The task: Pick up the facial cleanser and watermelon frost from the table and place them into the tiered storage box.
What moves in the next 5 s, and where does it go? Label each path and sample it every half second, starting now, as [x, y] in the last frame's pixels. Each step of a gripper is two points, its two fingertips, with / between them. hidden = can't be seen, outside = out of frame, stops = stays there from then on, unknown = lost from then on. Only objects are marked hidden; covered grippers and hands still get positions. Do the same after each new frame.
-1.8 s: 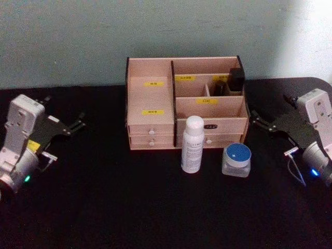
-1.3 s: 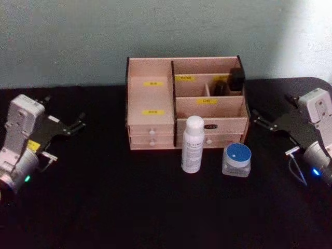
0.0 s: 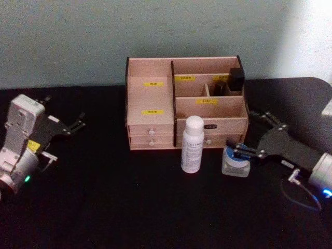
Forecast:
white cleanser bottle: [193, 145] [193, 145] [193, 145] [193, 145] [193, 145] [193, 145] [193, 144] [193, 144] [196, 136] [199, 126] [202, 117]
robot's right gripper: [231, 137]/[253, 112] [204, 157]/[222, 131] [195, 157]/[212, 131] [188, 151]/[205, 128] [184, 150]/[201, 127] [183, 149]/[200, 128] [183, 148]/[200, 127] [185, 145]/[197, 130] [186, 144]/[196, 131] [187, 144]/[197, 130] [195, 119]/[205, 106]

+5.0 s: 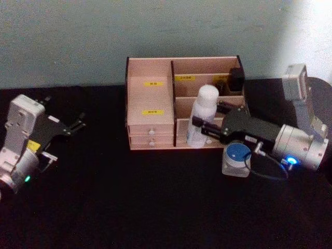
white cleanser bottle: [202, 117] [203, 94] [203, 71] [204, 61] [202, 60] [198, 66] [196, 73] [195, 79] [194, 82] stops
robot's right gripper: [195, 119]/[205, 106] [197, 83]/[209, 72] [196, 70]/[209, 60] [197, 59]/[210, 50] [195, 58]/[208, 49] [191, 63]/[204, 54] [188, 71]/[201, 62] [187, 78]/[200, 69] [187, 80]/[199, 72] stops

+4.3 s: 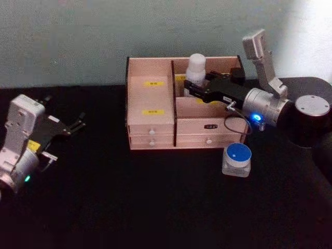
robot's right gripper: [187, 81]/[199, 72] [187, 81]/[199, 72] [186, 82]/[200, 72] [184, 84]/[204, 70] [185, 81]/[206, 65] [199, 80]/[221, 62] [223, 102]/[245, 81] [234, 135]/[255, 114] [232, 152]/[251, 132] [231, 155]/[251, 136] [230, 157]/[250, 138]

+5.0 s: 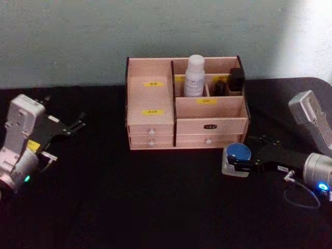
clear jar with blue lid: [237, 160] [237, 160] [237, 160] [237, 160] [236, 160] [236, 160] [235, 160] [231, 159] [227, 159] [207, 143] [187, 127]
robot's right gripper: [230, 157]/[250, 138] [229, 161]/[249, 142] [230, 162]/[249, 144] [229, 164]/[249, 145] [229, 164]/[249, 145] [230, 163]/[248, 146] [232, 161]/[245, 148] [231, 161]/[245, 148] [224, 160]/[236, 145] [205, 148]/[216, 131] [184, 130]/[195, 112]

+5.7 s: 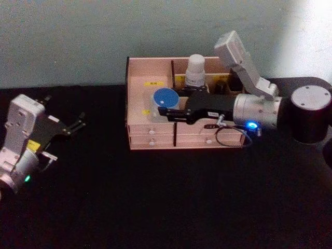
clear jar with blue lid: [164, 105] [155, 96] [153, 93] stops
robot's right gripper: [161, 108]/[172, 91] [151, 98]/[163, 82] [149, 94]/[160, 80] [149, 91]/[161, 78] [149, 91]/[161, 78] [149, 91]/[162, 78] [147, 94]/[164, 76] [151, 84]/[169, 63] [183, 97]/[200, 73] [245, 98]/[270, 81] [282, 99]/[316, 90]

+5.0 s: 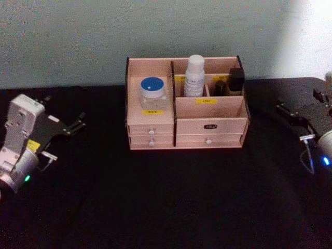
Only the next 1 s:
robot's right gripper: [282, 99]/[316, 90] [277, 109]/[310, 101] [277, 108]/[311, 100]

